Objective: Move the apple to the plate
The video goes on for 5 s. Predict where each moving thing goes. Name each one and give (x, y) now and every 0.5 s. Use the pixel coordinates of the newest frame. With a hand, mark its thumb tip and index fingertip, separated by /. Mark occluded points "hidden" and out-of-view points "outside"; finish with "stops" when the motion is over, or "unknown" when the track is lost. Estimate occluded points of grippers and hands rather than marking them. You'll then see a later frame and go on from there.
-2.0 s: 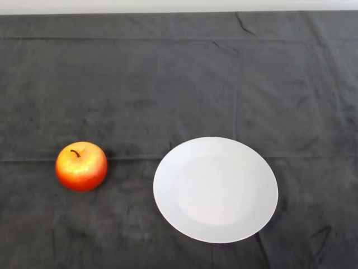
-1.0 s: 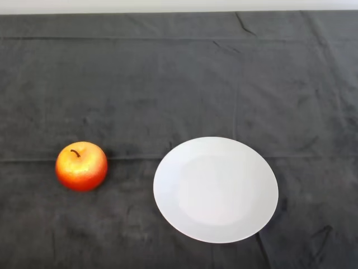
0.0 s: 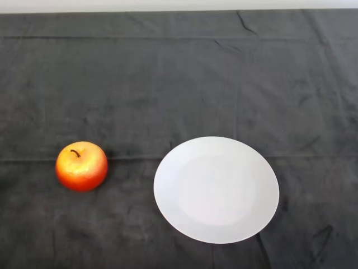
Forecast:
red and yellow apple: (81, 166) (81, 166) (81, 166) (81, 166) (90, 166) (96, 166) (95, 165) (97, 162) (103, 140) (144, 156) (171, 173)
black robot hand: outside (29, 177)/(0, 112) (69, 178)/(0, 90) (97, 182)/(27, 82) (121, 196)/(70, 90) (126, 206)/(83, 103) (120, 187)/(110, 132) (121, 184)/(112, 129) (129, 164)/(117, 105) (167, 183)/(162, 121) (191, 203)/(193, 140)

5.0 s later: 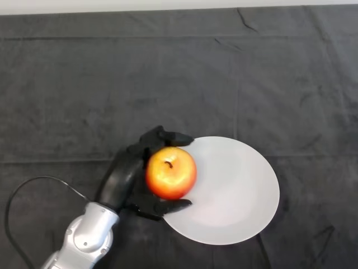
red and yellow apple: (171, 173) (191, 188) (203, 191) (199, 186) stops
black robot hand: (191, 203)/(193, 140) (210, 220)/(216, 156) (219, 225)/(231, 160) (218, 227)/(209, 118) (217, 228)/(204, 114) (187, 222)/(177, 104) (158, 191)/(122, 64) (107, 181)/(44, 58) (50, 168)/(0, 70) outside outside

